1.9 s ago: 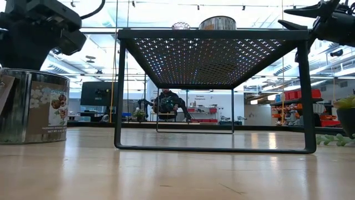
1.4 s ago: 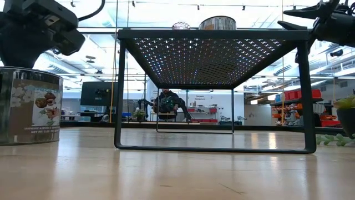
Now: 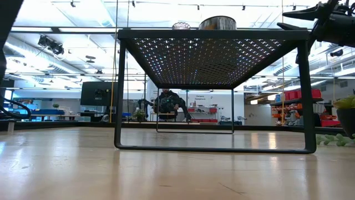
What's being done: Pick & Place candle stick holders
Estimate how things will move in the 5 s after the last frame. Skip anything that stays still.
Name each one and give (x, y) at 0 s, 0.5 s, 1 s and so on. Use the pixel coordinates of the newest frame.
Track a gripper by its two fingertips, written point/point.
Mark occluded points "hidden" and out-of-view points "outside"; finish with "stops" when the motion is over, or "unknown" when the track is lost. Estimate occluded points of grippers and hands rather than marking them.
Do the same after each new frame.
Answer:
metal candle tin with brown label: hidden (225, 7) (232, 9) (231, 12) (226, 14) stops
robot's left gripper: outside outside (210, 8)/(210, 8) (211, 9)/(212, 8) (217, 9)/(219, 3) outside outside outside outside outside outside

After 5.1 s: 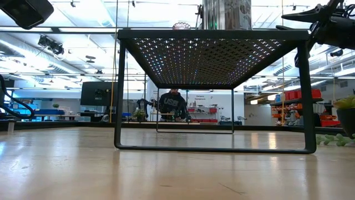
ribbed glass candlestick holder: hidden hidden hidden hidden (1, 133) (1, 129) (2, 128) (2, 128) (1, 133) (3, 102) (65, 16)

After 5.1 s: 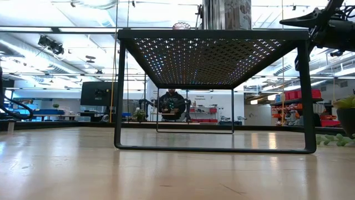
ribbed glass candlestick holder: (94, 1) (167, 8) (173, 12) (177, 14) (174, 17) (175, 17) stops
robot's left gripper: outside outside outside (169, 1)/outside (166, 11)/(171, 3) (167, 7)/outside (145, 8)/(146, 5) (115, 8)/(116, 4) (108, 55)/(107, 50) (107, 60)/(107, 56) (99, 66)/(98, 61)
robot's right gripper: (278, 23)/(276, 31) (278, 23)/(276, 30) (278, 23)/(276, 31) (279, 23)/(276, 30) (279, 23)/(276, 30) (279, 22)/(276, 30) (275, 19)/(274, 25) (247, 26)/(247, 31) (248, 37)/(249, 42) (255, 77)/(257, 82) (270, 98)/(272, 104)

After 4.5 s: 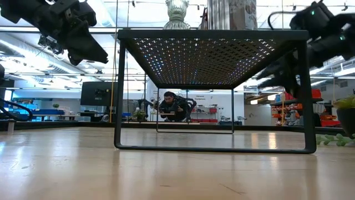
robot's left gripper: (107, 60)/(107, 56) (99, 66)/(98, 61) (94, 72)/(92, 67) (94, 41)/(91, 34) (94, 41)/(91, 34) (94, 41)/(91, 34) (94, 41)/(91, 34) (94, 44)/(90, 38) stops
robot's right gripper: (255, 77)/(257, 82) (270, 98)/(272, 104) (288, 42)/(285, 50) (295, 24)/(290, 33) (295, 24)/(290, 34) (282, 45)/(278, 47) stops

